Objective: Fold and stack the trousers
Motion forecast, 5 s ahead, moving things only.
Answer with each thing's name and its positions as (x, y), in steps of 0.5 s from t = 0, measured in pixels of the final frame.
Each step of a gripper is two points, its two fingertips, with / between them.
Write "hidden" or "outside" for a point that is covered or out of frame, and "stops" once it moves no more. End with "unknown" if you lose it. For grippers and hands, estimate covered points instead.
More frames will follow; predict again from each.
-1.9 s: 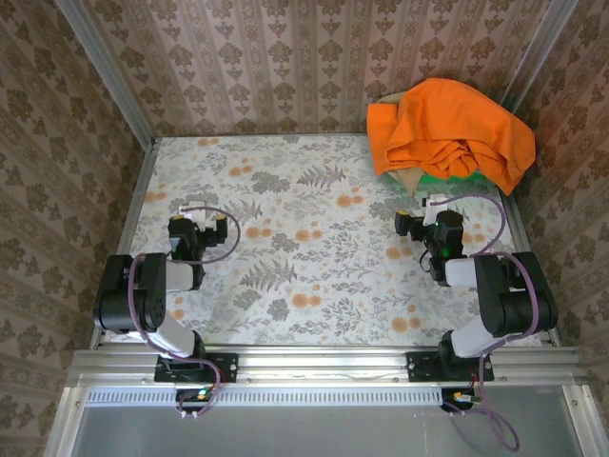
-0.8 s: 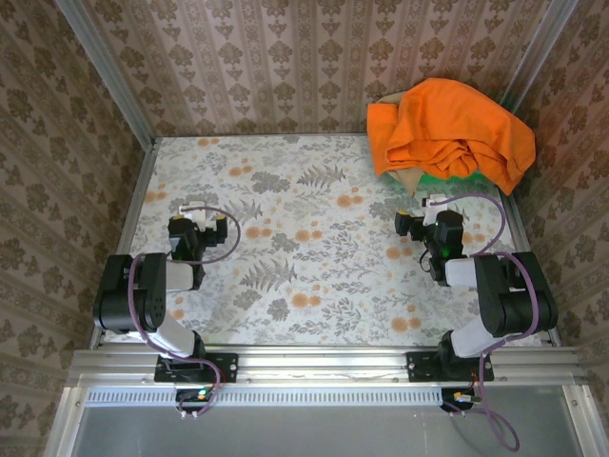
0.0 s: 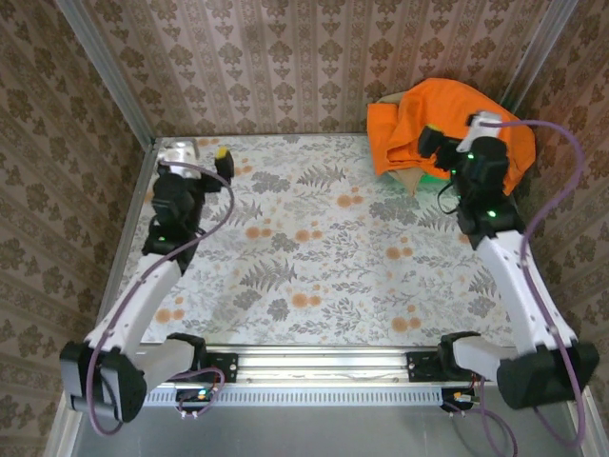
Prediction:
orange trousers: (451, 133) (451, 133) (451, 133) (450, 132) (450, 130) (450, 130) (449, 131) (448, 133) (447, 137) (381, 204) (361, 241)
robot's left gripper: (181, 153)/(221, 150) (249, 162)/(272, 158) (246, 197)/(269, 192) (247, 203)/(269, 199) (249, 205)/(270, 201) (249, 206)/(271, 201) (252, 211)/(273, 206) (252, 212)/(273, 207) (254, 211)/(273, 207) (214, 196)/(235, 189) (198, 208)/(219, 197)
robot's right gripper: (433, 129)/(472, 138) (415, 151)/(443, 162) (380, 151)/(405, 152) (394, 155)/(396, 155) (410, 118)/(412, 118) (392, 132)/(410, 131) (373, 163)/(392, 159) (387, 137)/(388, 137) (376, 113)/(377, 113) (275, 174)/(276, 173) (323, 203)/(349, 199)

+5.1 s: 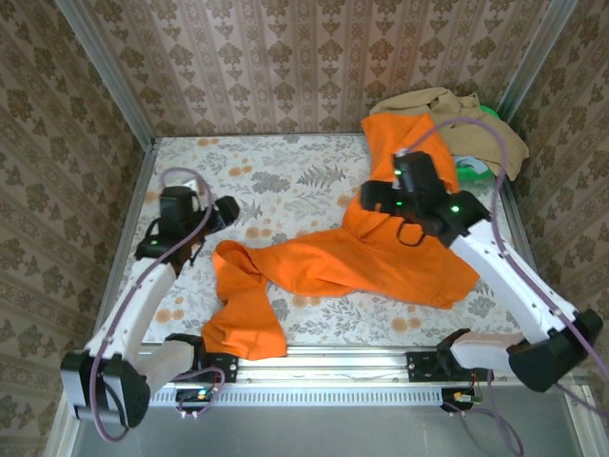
orange trousers: (360, 246) (360, 246) (359, 244) (329, 237) (292, 237) (277, 236) (277, 235) (282, 233) (317, 225) (321, 228) (320, 234)
robot's left gripper: (212, 214)/(233, 204) (228, 259)/(252, 250) (225, 253)/(226, 253) (214, 216)/(215, 215) (199, 239)/(220, 230) (218, 241)/(241, 233) (205, 281)/(225, 268) (219, 270)/(219, 270) (200, 212)/(201, 212) (179, 215)/(180, 215) (182, 213)/(183, 213)
robot's right gripper: (365, 193)/(396, 196) (391, 179)/(415, 187) (398, 169)/(398, 169) (348, 147)/(349, 147) (222, 202)/(237, 198) (366, 205)/(389, 210) (369, 257)/(392, 268) (381, 249)/(382, 249) (432, 214)/(433, 214) (431, 202)/(432, 202) (417, 179)/(436, 192)

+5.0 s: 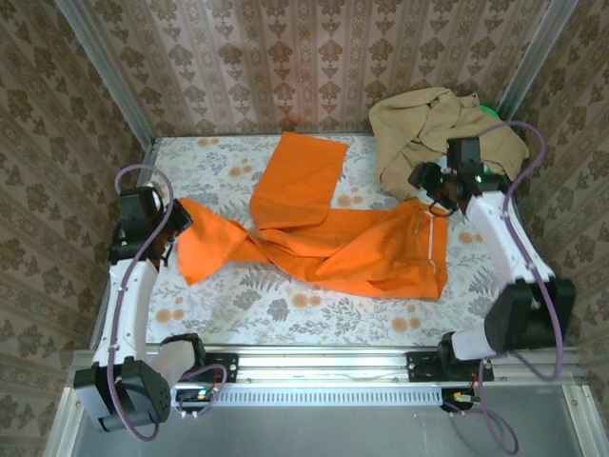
orange trousers: (320, 234) (320, 234) (320, 234) (310, 209) (301, 185) (316, 188) (327, 218) (338, 252) (350, 237) (361, 226) (362, 228)
robot's left gripper: (182, 213)/(183, 212) (186, 215)/(186, 215) (186, 219)/(187, 218) (178, 196)/(179, 195) (137, 147)/(137, 146) (111, 131)/(112, 131) (67, 144)/(68, 144) (130, 111)/(130, 111) (216, 110)/(216, 110) (214, 109)/(239, 103) (193, 170)/(213, 157)
robot's right gripper: (417, 178)/(436, 191) (417, 252)/(435, 264) (413, 263)/(413, 263) (429, 200)/(430, 200) (464, 138)/(465, 139) (487, 138)/(488, 138) (546, 151)/(546, 151) (473, 181)/(473, 182) (477, 194)/(478, 195) (473, 174)/(486, 190) (313, 209)/(321, 207)

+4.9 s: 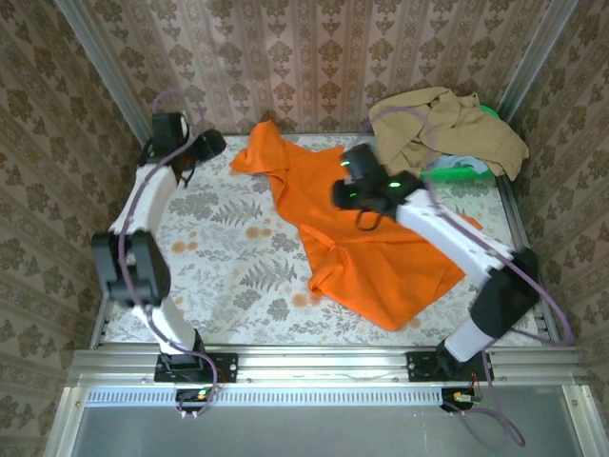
orange trousers: (362, 228) (362, 228) (362, 228) (362, 228) (361, 228) (361, 228) (338, 254) (326, 268) stops
robot's left gripper: (199, 153)/(219, 142) (192, 229)/(210, 212) (192, 224)/(209, 208) (193, 223)/(210, 207) (193, 222)/(209, 206) (194, 221)/(210, 206) (208, 223)/(225, 209) (224, 234)/(241, 221) (237, 258)/(255, 252) (240, 267)/(252, 266) (248, 245)/(249, 245)
robot's right gripper: (339, 194)/(349, 193) (295, 233)/(307, 227) (299, 238)/(309, 232) (305, 236)/(312, 233) (301, 243)/(311, 238) (305, 239)/(306, 239) (294, 200)/(294, 199) (335, 233)/(335, 233) (330, 226)/(331, 225) (325, 220)/(326, 220) (323, 218)/(324, 218)

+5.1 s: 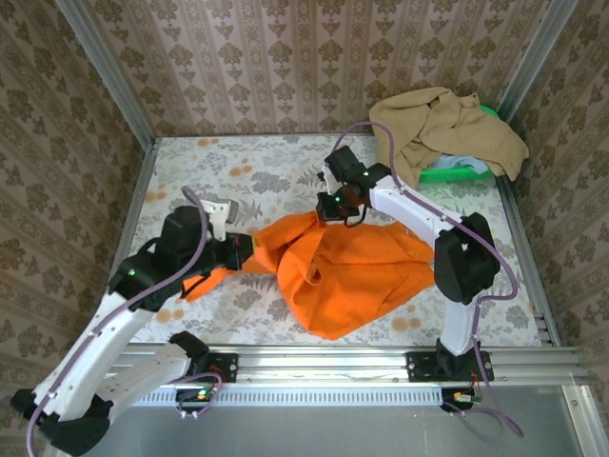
orange trousers: (324, 267) (323, 269) (321, 270) (322, 269) (331, 259) (332, 233) (324, 227) (322, 227) (322, 228) (311, 221) (296, 224)
robot's left gripper: (252, 241)/(253, 241) (243, 239)/(243, 239) (207, 239)/(233, 233) (216, 269)/(226, 264) (205, 219)/(206, 219) (187, 166)/(187, 166) (176, 178)/(202, 161) (229, 299)/(252, 288) (241, 301)/(242, 301) (160, 228)/(160, 227) (105, 224)/(105, 223)
robot's right gripper: (321, 216)/(323, 216) (313, 219)/(326, 217) (366, 200)/(391, 202) (381, 236)/(388, 237) (392, 204)/(393, 204) (388, 161)/(389, 161) (368, 159)/(388, 159) (374, 214)/(395, 213) (376, 211)/(397, 211) (377, 215)/(397, 214) (376, 215)/(395, 216)

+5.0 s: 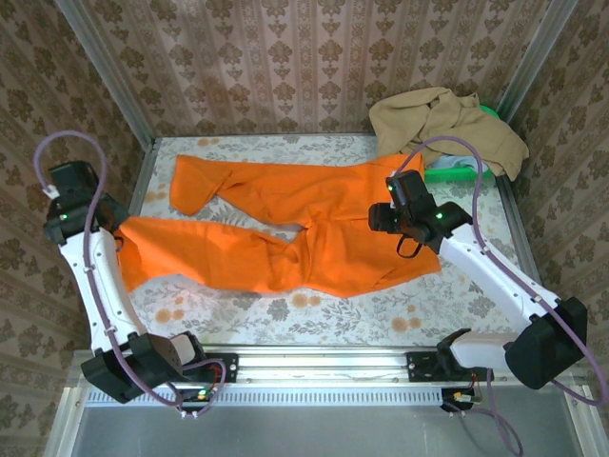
robot's left gripper: (103, 223)/(104, 223) (112, 245)/(126, 232) (130, 239)/(153, 215) (151, 248)/(174, 226) (161, 245)/(184, 225) (162, 246)/(185, 226) (165, 247)/(188, 227) (168, 245)/(190, 226) (175, 241)/(199, 224) (208, 246)/(237, 242) (220, 256)/(224, 255)
robot's right gripper: (376, 215)/(395, 216) (354, 227)/(373, 225) (300, 270)/(317, 268) (290, 262)/(299, 262) (291, 263)/(303, 263) (291, 270)/(304, 269) (294, 272)/(309, 272) (291, 261)/(292, 261) (273, 180)/(276, 182) (296, 191)/(311, 195) (387, 254)/(413, 263)

